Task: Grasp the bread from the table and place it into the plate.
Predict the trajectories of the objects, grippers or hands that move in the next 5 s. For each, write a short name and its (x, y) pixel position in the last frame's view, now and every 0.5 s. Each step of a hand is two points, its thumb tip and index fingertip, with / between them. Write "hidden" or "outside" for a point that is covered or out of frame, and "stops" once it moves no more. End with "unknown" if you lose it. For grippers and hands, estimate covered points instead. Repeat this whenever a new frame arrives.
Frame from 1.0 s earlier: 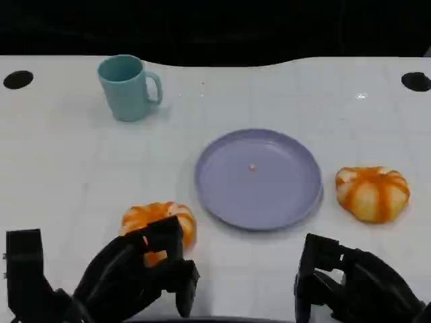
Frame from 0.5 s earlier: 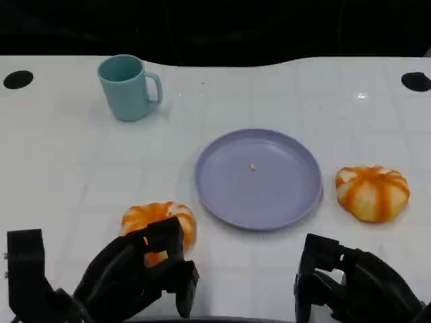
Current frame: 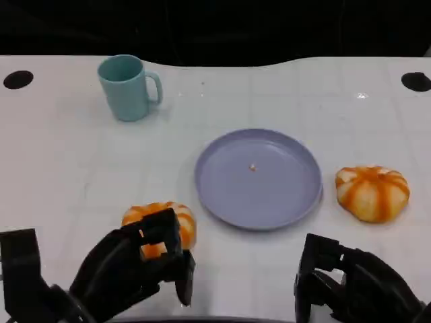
orange striped bread bun: (158, 233) (158, 233) (158, 233) (158, 233) (160, 232) (163, 219) (165, 191) (186, 157) (234, 148) (251, 159) (263, 175)
left robot hand: (193, 264)/(187, 304) (181, 265)/(204, 205) (164, 267)/(182, 182) (152, 271)/(181, 188) (157, 267)/(183, 207) (170, 251)/(182, 203) (175, 224)/(176, 177) (193, 192)/(192, 146) (231, 182)/(243, 138) (241, 185)/(258, 141) (241, 189)/(258, 135)

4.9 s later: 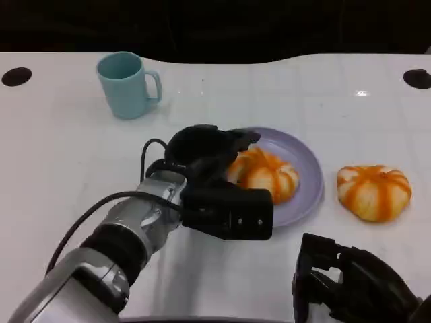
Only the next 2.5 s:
left robot hand: (241, 190)/(259, 137) (242, 188)/(252, 130) (232, 198)/(237, 158) (211, 245)/(204, 266) (204, 275)/(195, 316) (202, 281)/(192, 321)

